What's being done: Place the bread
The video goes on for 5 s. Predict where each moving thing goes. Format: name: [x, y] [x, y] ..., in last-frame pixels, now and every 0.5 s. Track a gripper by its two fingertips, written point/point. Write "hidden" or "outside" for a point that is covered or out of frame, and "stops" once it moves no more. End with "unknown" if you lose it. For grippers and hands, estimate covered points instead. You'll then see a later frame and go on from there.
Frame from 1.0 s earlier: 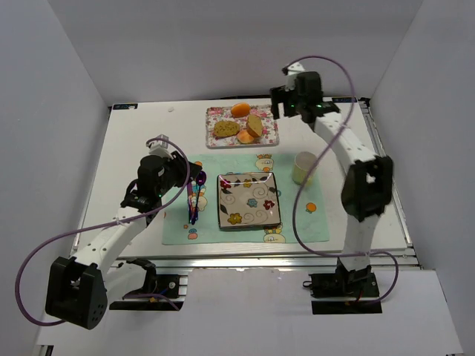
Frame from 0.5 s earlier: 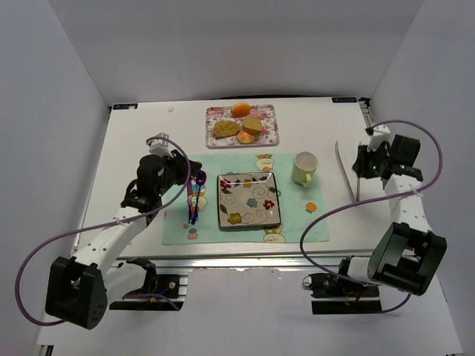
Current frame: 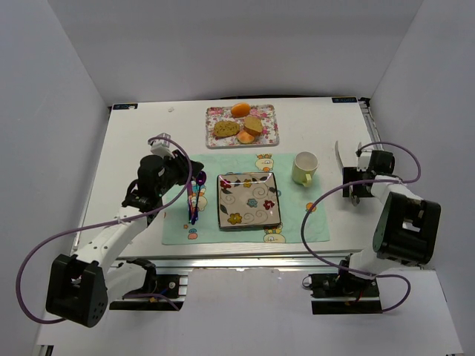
metal tongs: [350, 173] [350, 170] [342, 144] [283, 116] [275, 133] [274, 133] [275, 138] [284, 187] [285, 199] [334, 144] [348, 182]
bread slice: [252, 125] [252, 125] [252, 125] [252, 125] [253, 125] [252, 125] [249, 127] [248, 177] [248, 191] stops
robot's right gripper: [345, 193]/[368, 193] [344, 174]/[359, 174] [338, 150]/[346, 148] [280, 125]/[287, 116] [272, 141]/[277, 133] [273, 140]/[276, 136] [278, 145]/[279, 142] [286, 197]/[287, 194] [284, 208]/[286, 197] [324, 147]/[325, 147] [343, 185]/[354, 186]

